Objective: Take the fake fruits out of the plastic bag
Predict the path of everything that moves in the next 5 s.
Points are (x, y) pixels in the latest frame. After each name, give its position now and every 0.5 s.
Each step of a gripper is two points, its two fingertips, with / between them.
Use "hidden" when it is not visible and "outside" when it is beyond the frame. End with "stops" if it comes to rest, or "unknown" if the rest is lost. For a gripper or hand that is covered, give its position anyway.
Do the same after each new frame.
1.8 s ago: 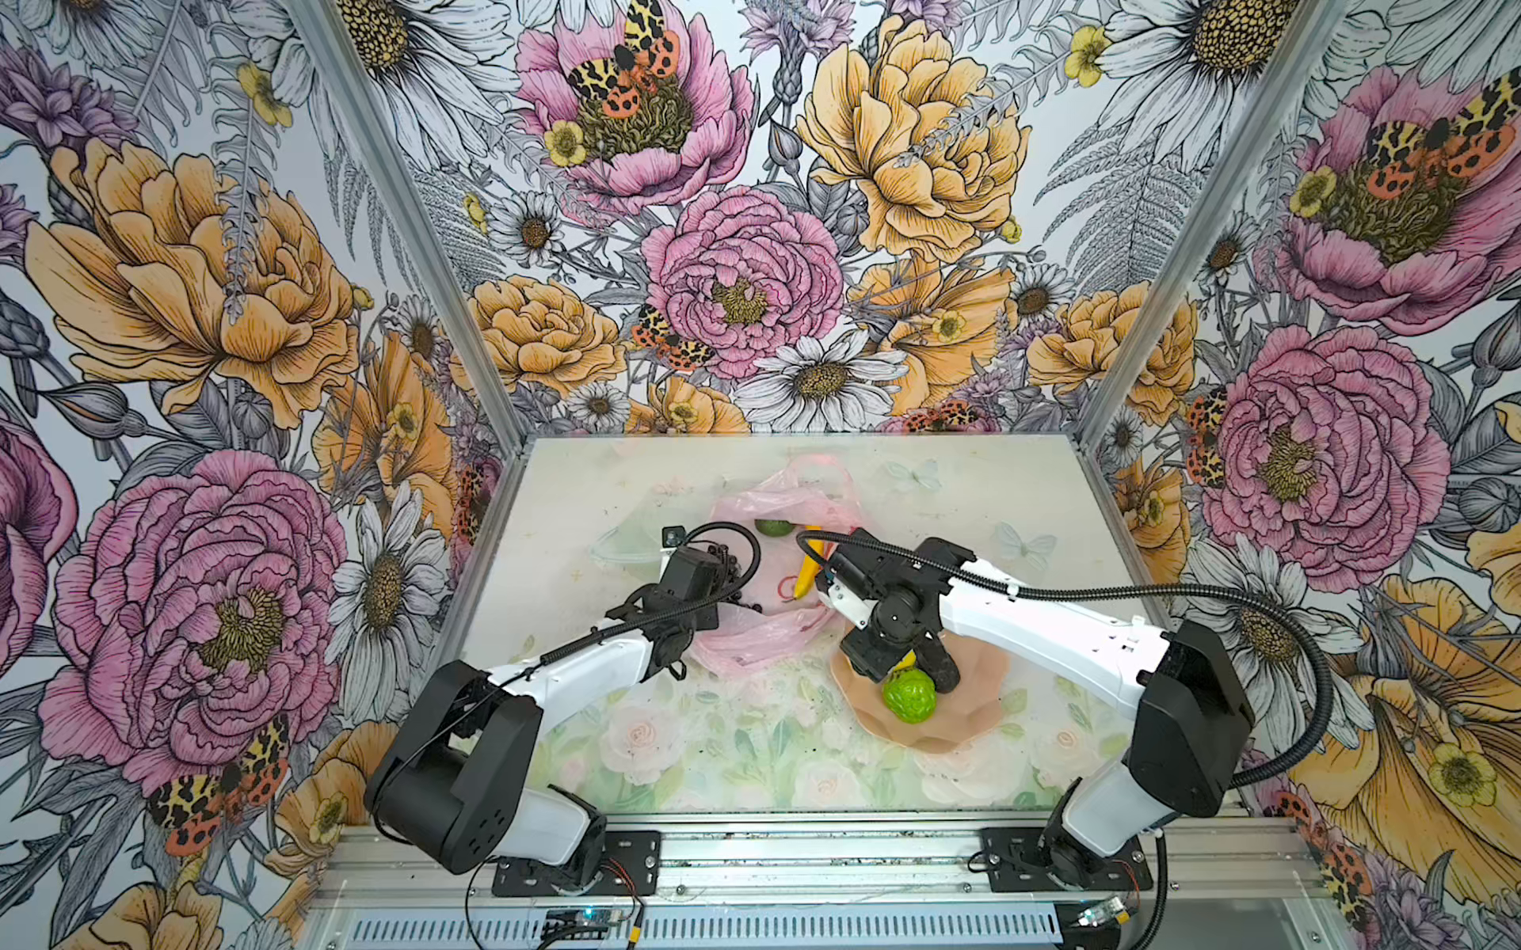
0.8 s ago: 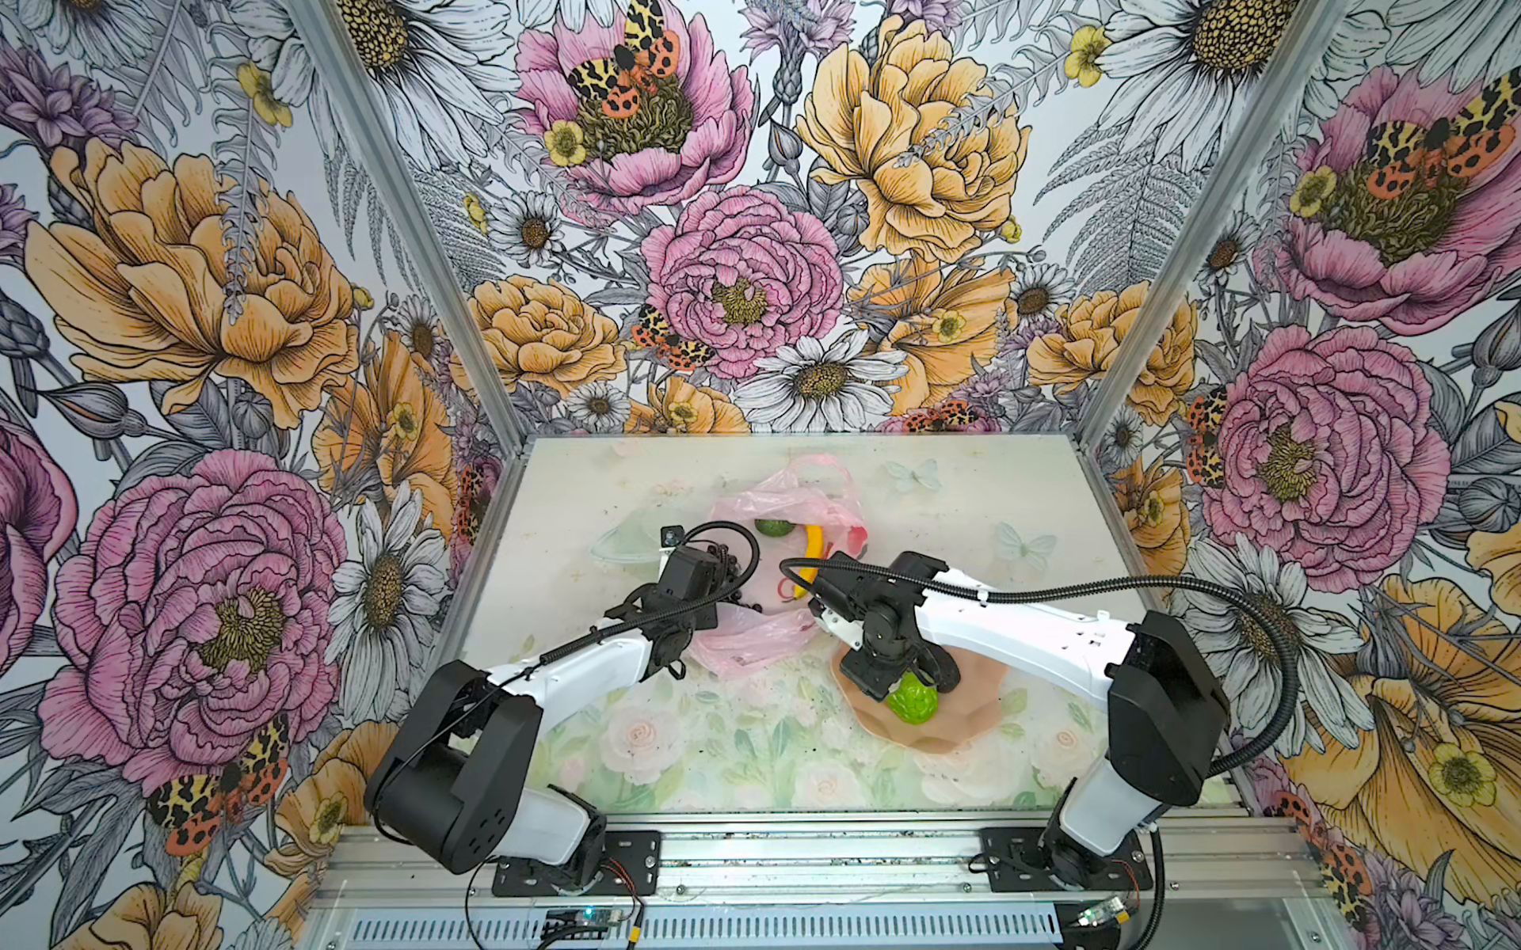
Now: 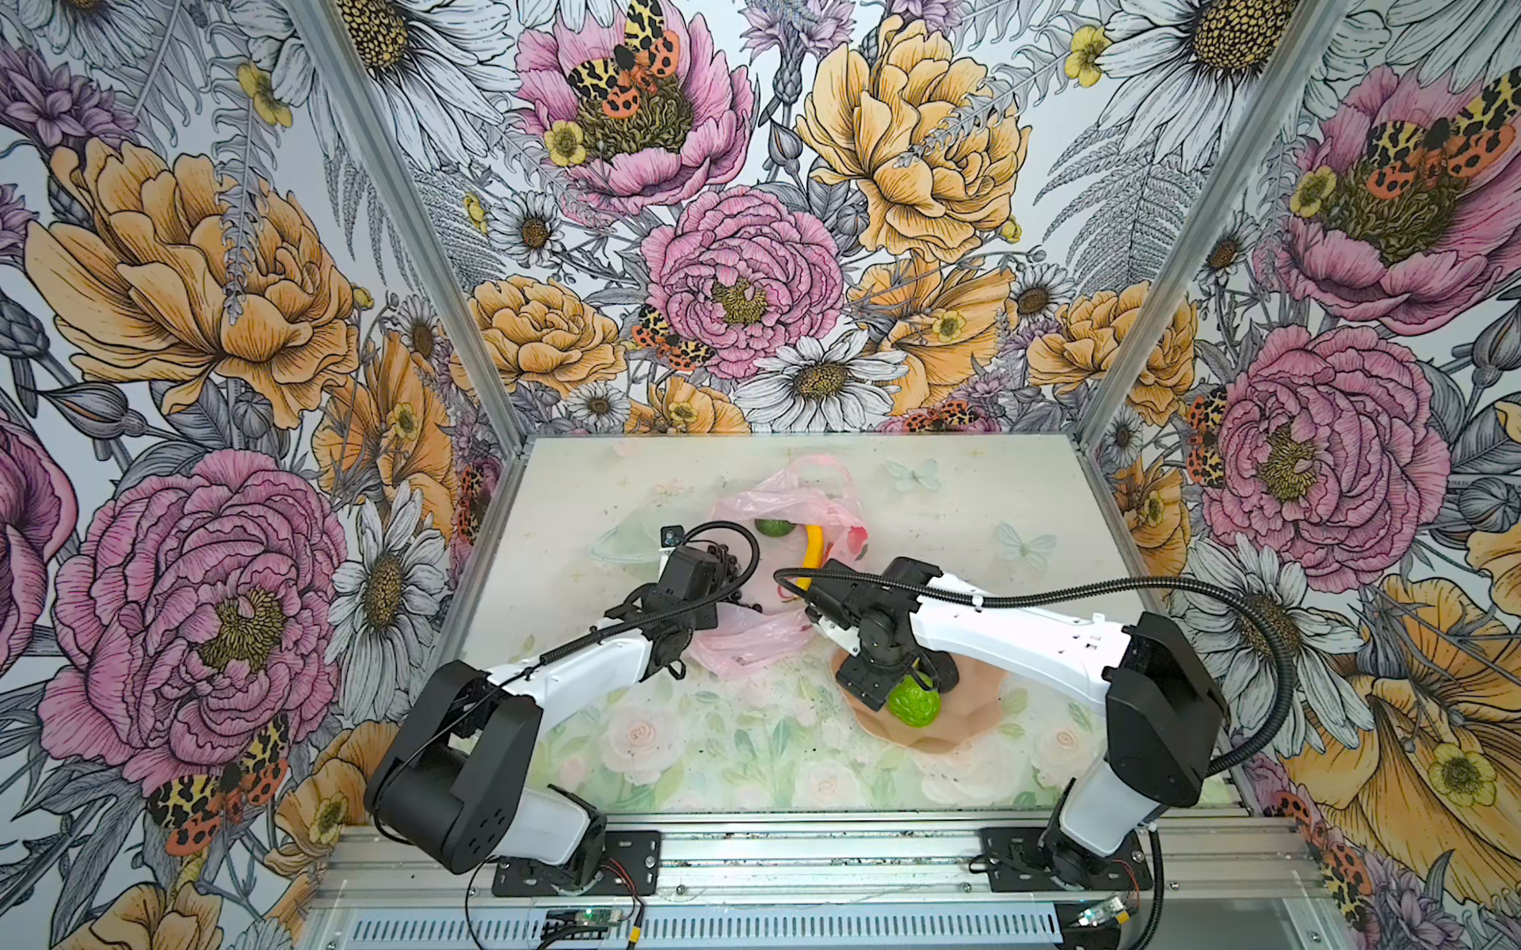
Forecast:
robot's right gripper: (865, 695)/(893, 657) (870, 690)/(896, 654) (871, 698)/(901, 649) (865, 675)/(903, 625) (831, 585)/(882, 554) (772, 544)/(815, 532) (754, 546)/(796, 540) (754, 520)/(797, 519) (749, 509)/(794, 510) (747, 518)/(786, 518) (746, 522)/(779, 521)

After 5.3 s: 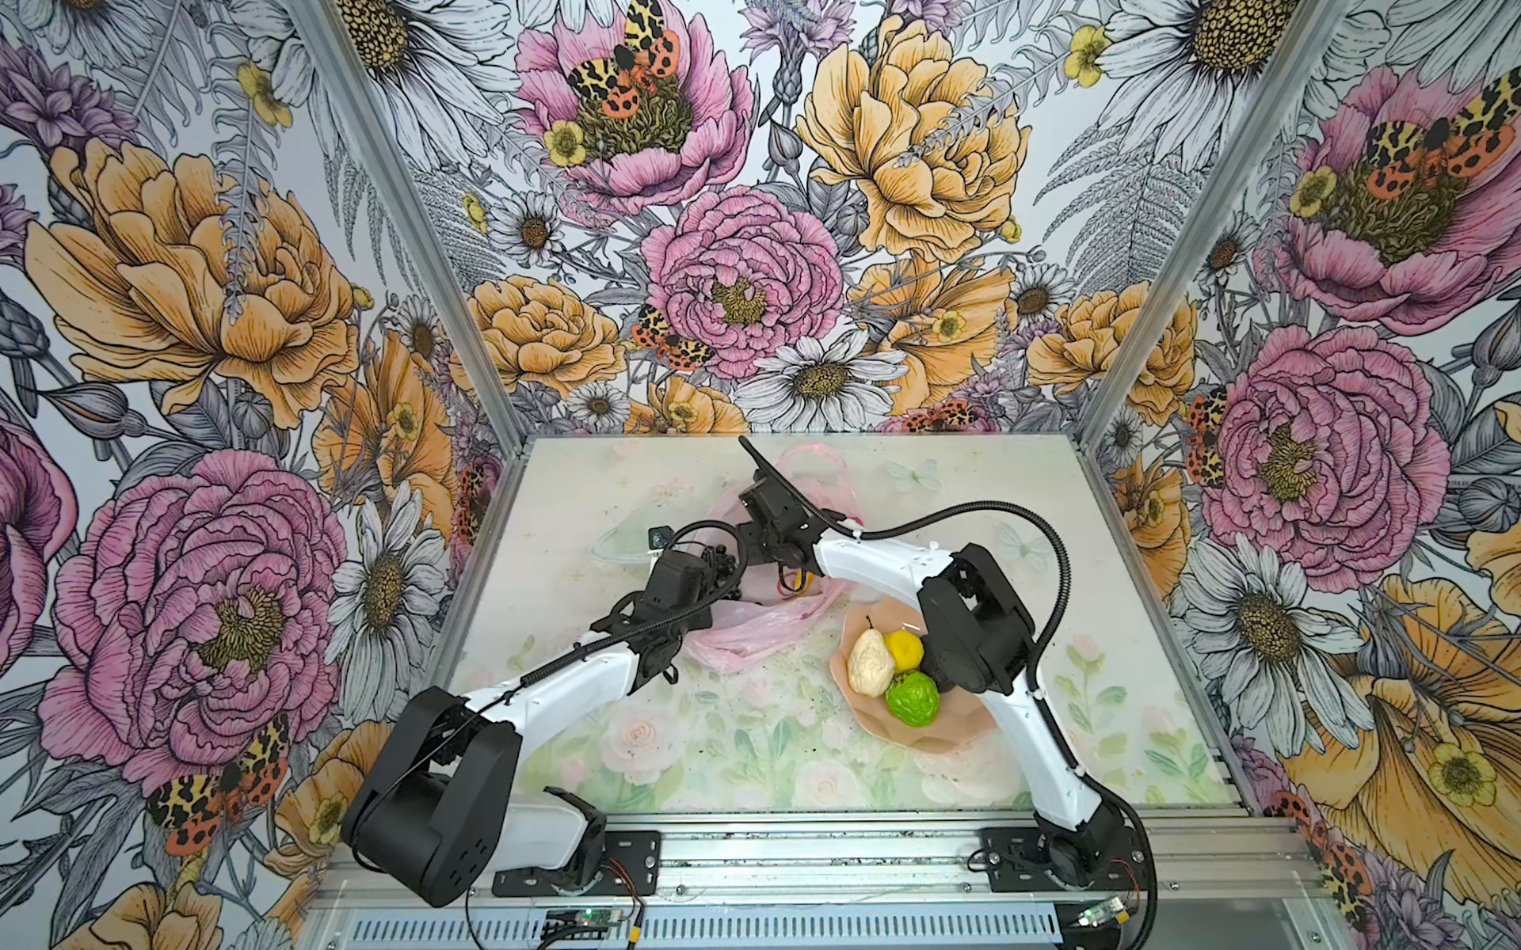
robot's left gripper: (681, 589)/(685, 589) (680, 589)/(684, 589) (680, 589)/(684, 589) (680, 589)/(684, 589) (680, 591)/(684, 591) (680, 591)/(684, 591) (680, 591)/(684, 591) (680, 591)/(684, 591) (680, 591)/(684, 591) (681, 591)/(683, 591) (662, 616)/(663, 615)
robot's right gripper: (743, 539)/(776, 535) (763, 553)/(798, 546) (814, 570)/(852, 558) (897, 596)/(939, 583) (915, 617)/(955, 603) (917, 624)/(958, 609) (917, 626)/(961, 611) (913, 628)/(962, 612) (914, 618)/(963, 604) (834, 567)/(880, 558) (711, 588)/(743, 581)

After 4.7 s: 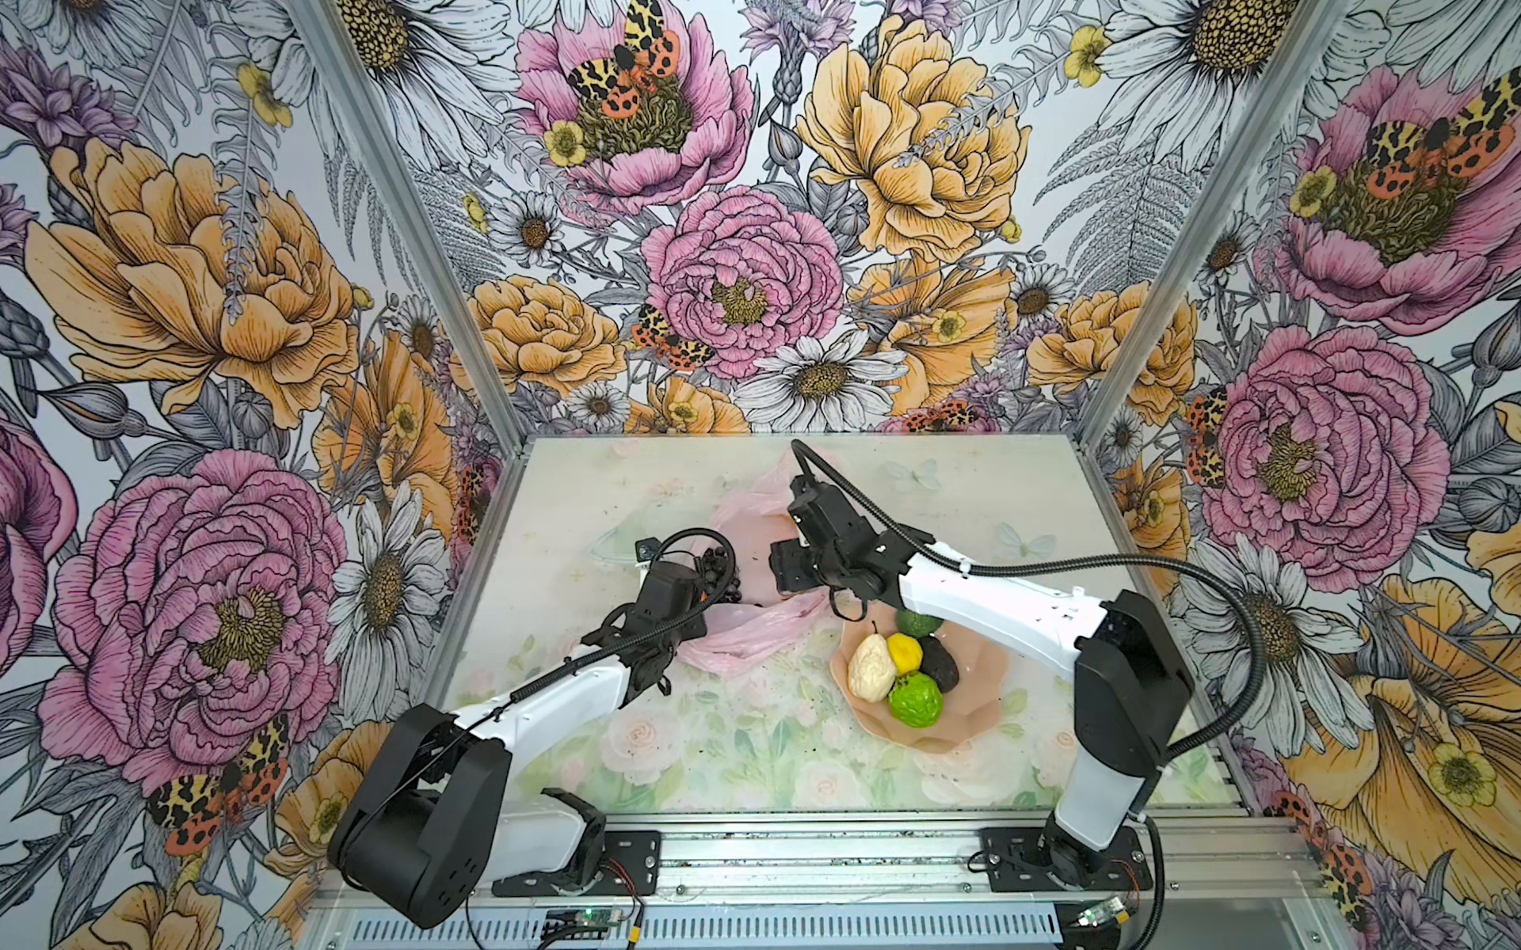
small orange: hidden (684, 620) hidden hidden hidden hidden hidden (768, 572) (837, 592) (895, 628) (909, 651)
robot's left gripper: (677, 600)/(679, 600) (657, 627)/(658, 627) (653, 638)/(654, 638) (656, 635)/(657, 634) (656, 635)/(657, 634) (656, 636)/(656, 635) (656, 636)/(656, 636) (661, 609)/(661, 608) stops
robot's right gripper: (771, 562)/(810, 554) (691, 601)/(721, 594) (673, 622)/(699, 615) (664, 622)/(692, 614) (664, 618)/(690, 610) (684, 610)/(706, 603) (710, 597)/(731, 592) (741, 576)/(761, 575) (838, 576)/(856, 580) (894, 615)/(909, 623) (902, 647)/(917, 655)

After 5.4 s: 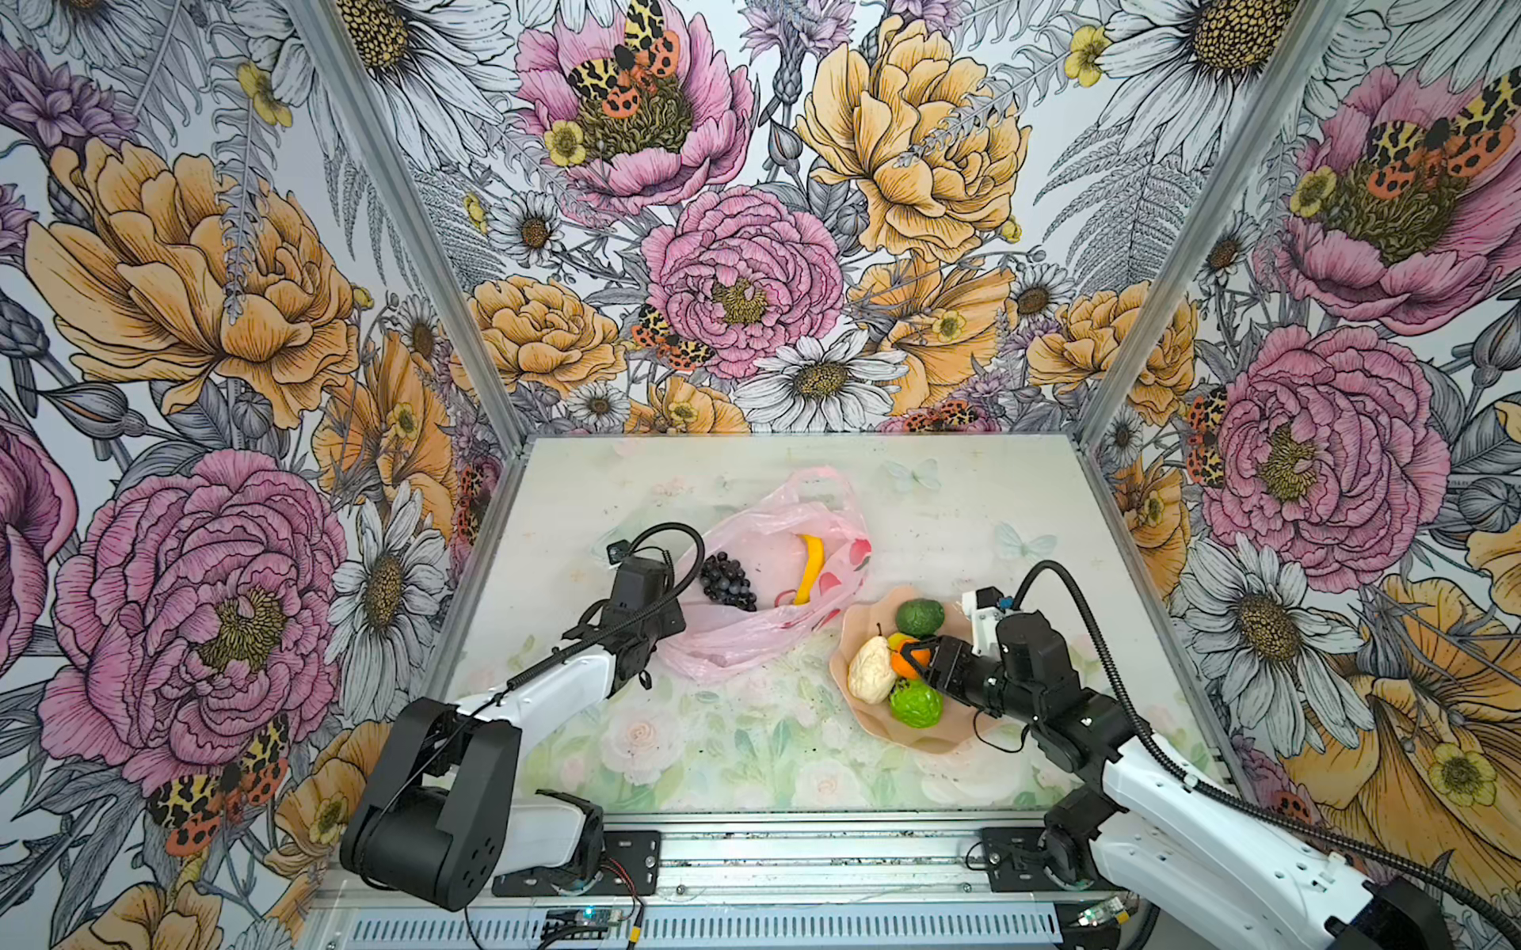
robot's left gripper: (658, 604)/(659, 604) (658, 604)/(659, 604) (657, 604)/(658, 604) (657, 604)/(658, 604) (657, 604)/(658, 604) (670, 607)/(671, 607) (678, 604)/(679, 604) stops
robot's right gripper: (902, 651)/(919, 661) (906, 653)/(925, 664) (920, 657)/(941, 668) (924, 665)/(949, 678) (918, 667)/(960, 685) (934, 619)/(986, 634) (827, 570)/(880, 565) (727, 588)/(776, 574) (710, 597)/(757, 577) (716, 593)/(762, 572) (774, 558)/(820, 551)

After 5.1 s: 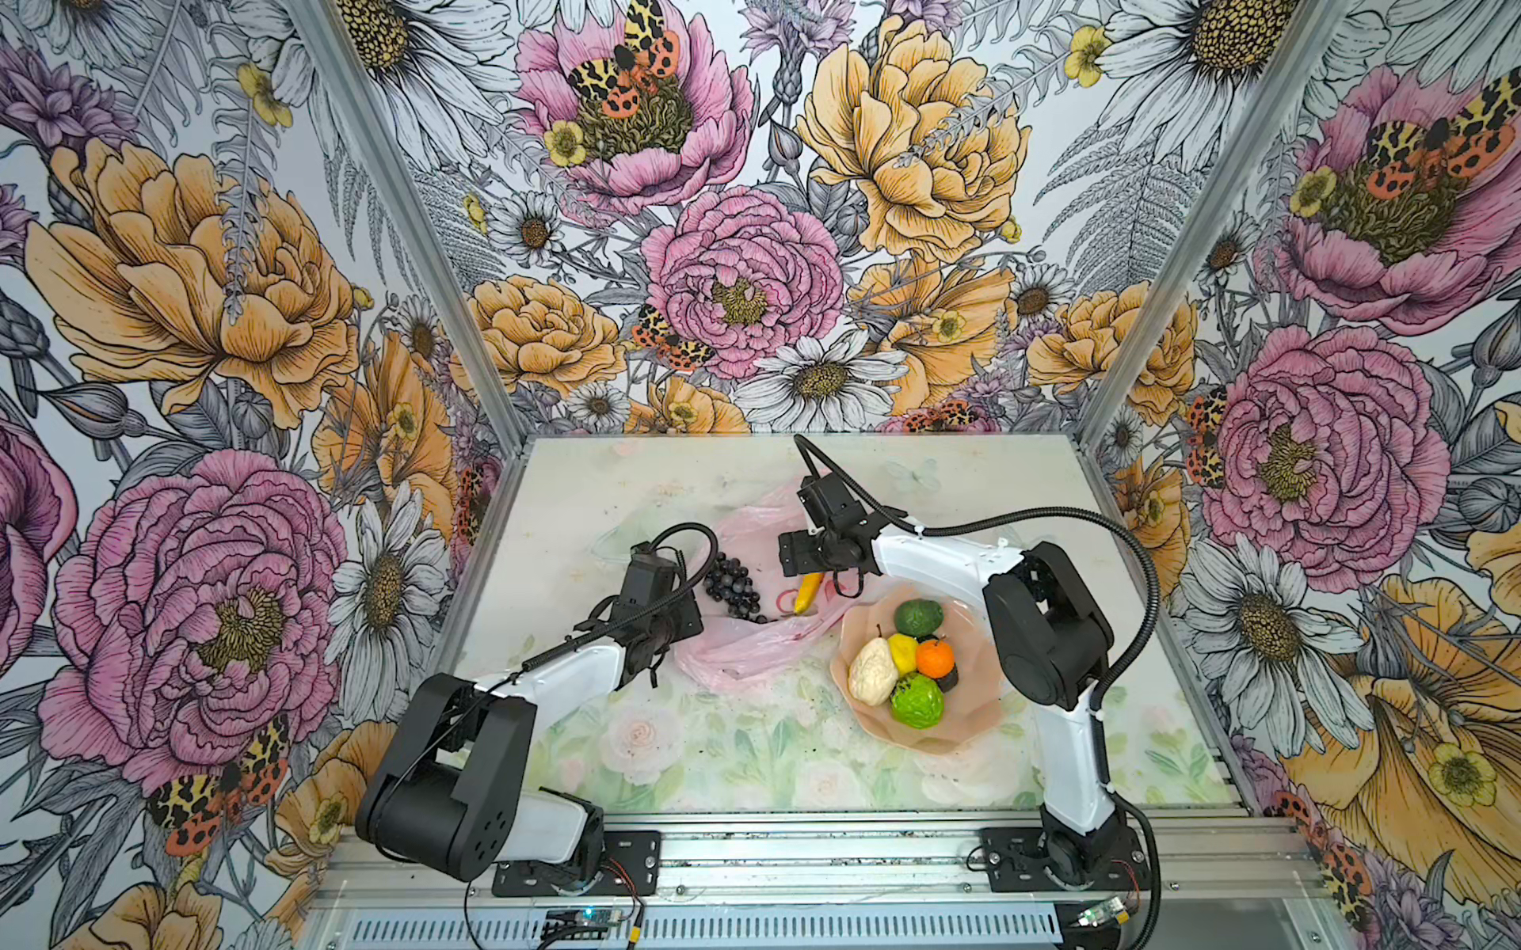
yellow banana: (810, 572) (806, 572) (794, 565) (793, 555) (810, 541) (827, 526) (859, 526) (916, 547) (967, 582) (983, 646) (979, 668)
robot's right gripper: (780, 557)/(825, 550) (794, 560)/(818, 557) (791, 543)/(806, 542) (777, 565)/(791, 559) (775, 559)/(789, 552) (804, 536)/(820, 530) (864, 501)/(882, 500) (925, 504)/(942, 503) (973, 577)/(991, 579) (987, 644)/(1004, 650) (983, 665)/(999, 672)

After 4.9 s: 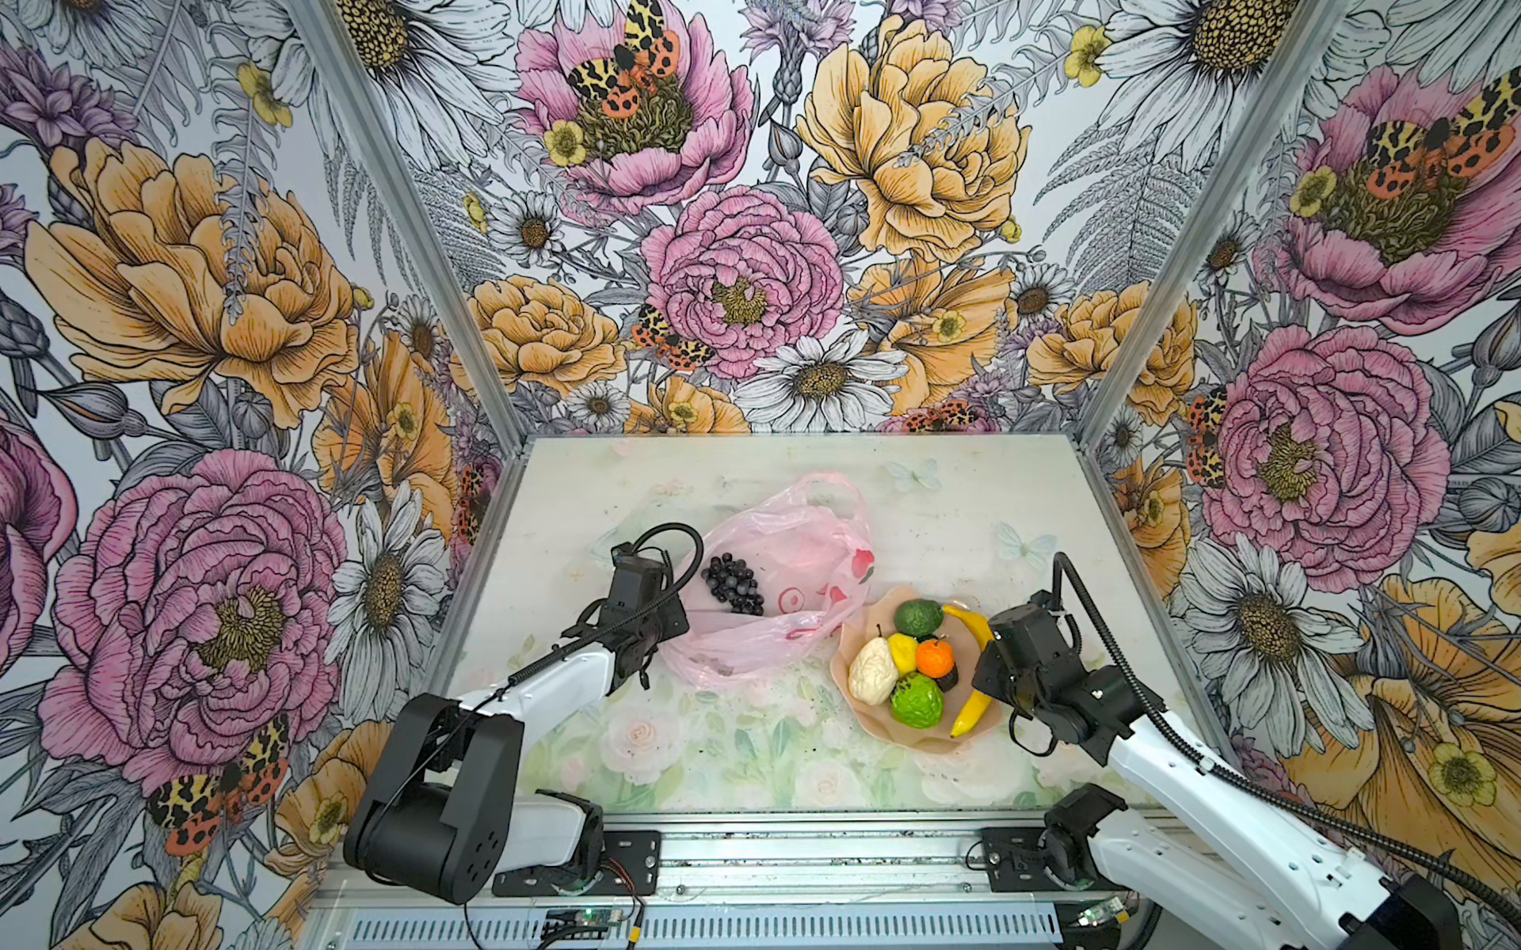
pink plastic bag: (765, 584) (765, 584) (765, 584) (765, 584) (765, 584) (766, 585) (768, 587) (738, 595) stops
dark grape bunch: (732, 582) (732, 582) (732, 582) (732, 582) (732, 582) (733, 583) (734, 584) (708, 590) stops
robot's left gripper: (666, 608)/(667, 608) (666, 608)/(667, 608) (666, 608)/(667, 608) (666, 608)/(667, 608) (667, 609)/(668, 609) (683, 609)/(684, 609) (691, 605)/(692, 605) (618, 607)/(618, 607) (634, 627)/(639, 624) stops
robot's right gripper: (984, 662)/(1000, 669) (971, 662)/(995, 673) (971, 659)/(996, 671) (984, 647)/(1007, 655) (983, 627)/(1006, 635) (906, 566)/(942, 570) (764, 597)/(795, 588) (730, 652)/(751, 641) (726, 658)/(750, 645) (705, 616)/(748, 597) (694, 598)/(736, 579)

